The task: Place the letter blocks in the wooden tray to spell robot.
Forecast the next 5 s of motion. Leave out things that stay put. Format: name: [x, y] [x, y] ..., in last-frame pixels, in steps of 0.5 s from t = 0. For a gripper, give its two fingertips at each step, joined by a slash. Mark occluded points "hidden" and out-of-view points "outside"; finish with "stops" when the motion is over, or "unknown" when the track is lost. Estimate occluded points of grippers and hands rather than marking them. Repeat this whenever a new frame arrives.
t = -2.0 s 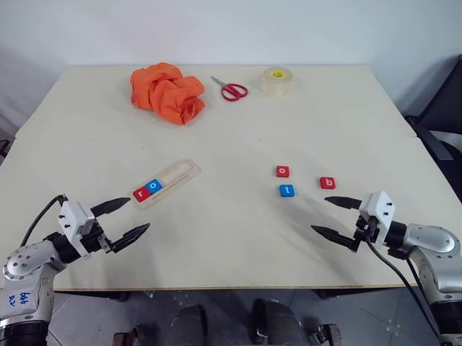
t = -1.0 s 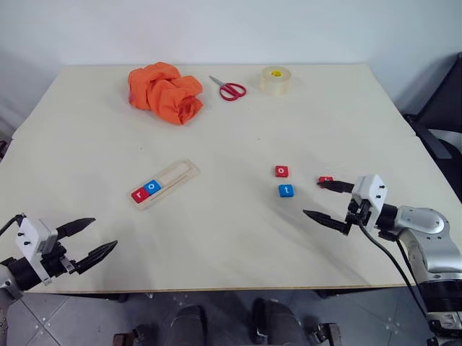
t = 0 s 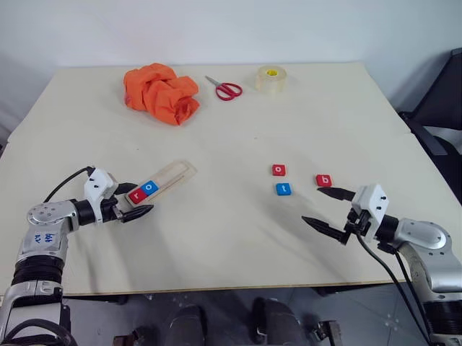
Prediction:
wooden tray: [161, 185] [170, 188] [214, 204] [238, 215] [245, 223] stops
red letter r block: [137, 196] [147, 198] [186, 207] [209, 213] [217, 219] stops
blue letter o block: [149, 188] [164, 189] [207, 202] [232, 212] [239, 220] stops
red letter b block: [323, 181] [325, 180] [324, 180] [324, 180] [324, 180] [325, 180] [323, 180] [322, 180] [324, 180] [319, 181] [333, 186]
left gripper: [138, 185]/[154, 206] [146, 189]/[159, 209] [189, 196]/[194, 223] [215, 202]/[217, 231] [218, 204]/[220, 236] [197, 195]/[198, 228] [194, 198]/[195, 231] [197, 195]/[197, 229] [202, 202]/[203, 238] [201, 205]/[202, 241] [199, 201]/[200, 238]
right gripper: [316, 189]/[301, 216] [318, 184]/[302, 211] [319, 185]/[303, 213] [324, 192]/[308, 221] [331, 190]/[313, 218] [345, 186]/[320, 207] [355, 193]/[323, 203] [352, 185]/[321, 195] [337, 175]/[310, 181] [326, 177]/[312, 181] [339, 183]/[325, 187]

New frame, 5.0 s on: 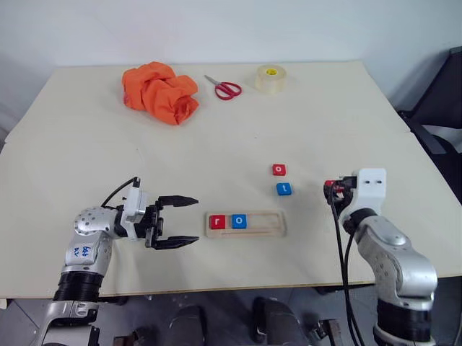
red letter b block: [333, 186] [329, 209] [327, 212] [324, 215] [327, 217] [333, 219] [335, 219] [331, 218] [327, 214] [303, 206] [273, 212]
red letter o block: [279, 169] [279, 169] [279, 170] [279, 170] [283, 170] [290, 170] stops
blue letter t block: [284, 189] [284, 189] [284, 189] [284, 189] [288, 190] [294, 190] stops
left gripper: [199, 201]/[200, 238] [198, 197]/[198, 232] [197, 197]/[198, 232] [197, 197]/[198, 231] [193, 200]/[196, 235] [187, 203]/[192, 238] [183, 204]/[188, 240] [183, 200]/[188, 236] [181, 197]/[186, 233] [184, 194]/[187, 228] [187, 199]/[189, 234]
right gripper: [339, 183]/[325, 187] [336, 206]/[320, 210] [333, 198]/[312, 205] [330, 191]/[303, 201] [337, 183]/[313, 202] [341, 187]/[328, 214] [336, 197]/[331, 226] [330, 204]/[325, 231] [324, 207]/[322, 221] [301, 197]/[297, 213] [270, 203]/[267, 219]

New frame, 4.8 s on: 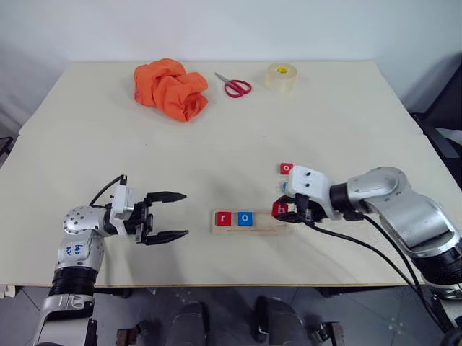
red letter b block: [280, 210] [261, 216] [262, 218] [258, 220] [259, 220] [259, 219] [259, 219] [258, 219] [253, 218] stops
right gripper: [277, 201]/[274, 217] [259, 207]/[256, 222] [260, 209]/[257, 224] [255, 204]/[252, 233] [256, 210]/[253, 230] [257, 216]/[255, 228] [258, 221]/[256, 226] [268, 216]/[267, 220] [261, 214]/[261, 217] [285, 207]/[277, 216] [318, 199]/[301, 215]

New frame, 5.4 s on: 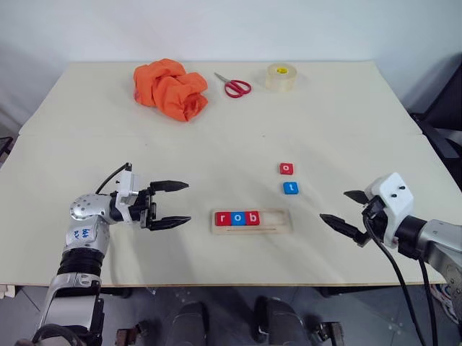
red letter o block: [287, 169] [286, 169] [285, 169] [286, 169] hidden [299, 156] [298, 155] [296, 154] [298, 159] [305, 182] [311, 204]
blue letter t block: [291, 188] [290, 188] [289, 188] [288, 188] [285, 186] [283, 186] stops
left gripper: [189, 185]/[191, 218] [189, 193]/[190, 227] [187, 199]/[189, 235] [186, 199]/[189, 234] [186, 198]/[189, 233] [187, 196]/[190, 231] [187, 196]/[191, 231] [187, 197]/[191, 233] [187, 199]/[191, 234] [190, 197]/[193, 232] [194, 195]/[195, 229]
right gripper: [344, 193]/[320, 215] [325, 177]/[300, 194] [303, 164]/[279, 177] [289, 160]/[265, 171] [292, 157]/[268, 167] [300, 149]/[277, 160] [303, 149]/[282, 159] [301, 149]/[285, 158] [304, 155]/[290, 161] [313, 176]/[294, 182] [323, 196]/[299, 203]

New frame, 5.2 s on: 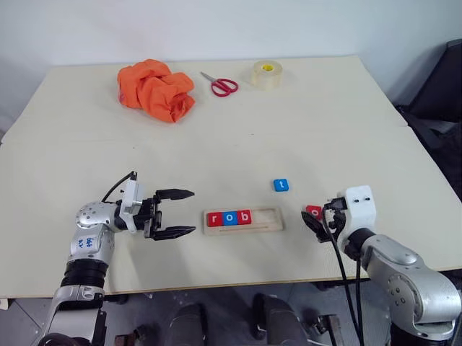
red letter o block: [314, 213] [315, 213] [317, 213] [315, 214] [309, 215] [309, 214] [308, 217] [305, 217] [303, 217] [301, 214] [277, 212]
left gripper: [195, 194]/[196, 228] [193, 197]/[196, 232] [192, 201]/[195, 236] [191, 204]/[194, 239] [193, 201]/[196, 236] [197, 197]/[199, 231] [197, 197]/[200, 232] [194, 200]/[197, 236] [190, 204]/[195, 240] [190, 203]/[195, 238] [189, 199]/[193, 234]
right gripper: [327, 205]/[301, 212] [324, 202]/[304, 216] [319, 203]/[308, 220] [315, 207]/[309, 220] [313, 209]/[301, 219] [318, 208]/[301, 219] [327, 207]/[306, 228] [317, 208]/[306, 226] [306, 209]/[307, 225] [303, 207]/[305, 222] [280, 204]/[280, 220]

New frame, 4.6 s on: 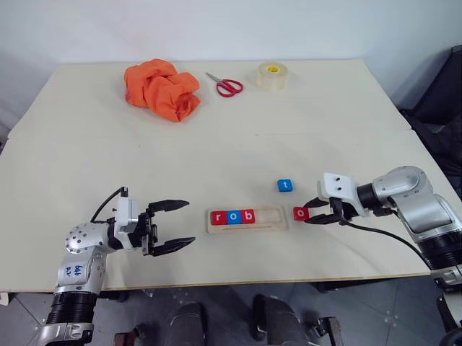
red letter o block: [301, 213] [271, 211] [266, 216] [263, 215] stops
blue letter t block: [284, 185] [287, 186] hidden hidden hidden [287, 186] [285, 185] [287, 186] [287, 182] [318, 203] [316, 216]
left gripper: [190, 203]/[196, 238] [188, 197]/[192, 233] [190, 199]/[195, 234] [190, 198]/[196, 234] [191, 199]/[196, 234] [193, 196]/[197, 230] [196, 190]/[199, 224] [193, 196]/[195, 231] [188, 195]/[190, 229] [183, 194]/[185, 228] [175, 205]/[175, 241]
right gripper: [303, 206]/[305, 221] [274, 203]/[274, 220] [269, 208]/[269, 223] [265, 204]/[266, 226] [274, 193]/[272, 224] [303, 181]/[289, 207] [322, 182]/[298, 198] [296, 175]/[273, 185] [293, 178]/[279, 184] [324, 199]/[310, 205] [326, 207]/[299, 213]

